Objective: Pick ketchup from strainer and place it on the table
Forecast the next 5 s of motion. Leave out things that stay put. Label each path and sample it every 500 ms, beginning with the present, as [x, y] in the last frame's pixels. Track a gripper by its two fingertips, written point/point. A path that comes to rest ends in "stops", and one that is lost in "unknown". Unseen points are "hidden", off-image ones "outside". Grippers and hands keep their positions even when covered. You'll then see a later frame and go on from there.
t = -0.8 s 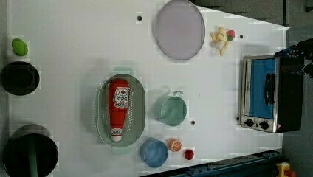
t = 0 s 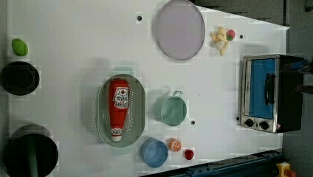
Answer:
red ketchup bottle: [118, 108] [118, 108] [118, 108] [118, 108] [118, 108] [125, 106] [138, 102] [152, 99] [193, 76] [234, 53] [238, 65]
black robot gripper: [283, 68]/[296, 88] [178, 97]/[188, 97] [132, 113]/[143, 114] [108, 113]/[123, 115] [105, 113]/[123, 114] [111, 111]/[130, 113] [123, 107]/[143, 110] [135, 103]/[155, 108] [178, 77]/[197, 82] [220, 52]/[238, 57] [225, 65]/[242, 69]

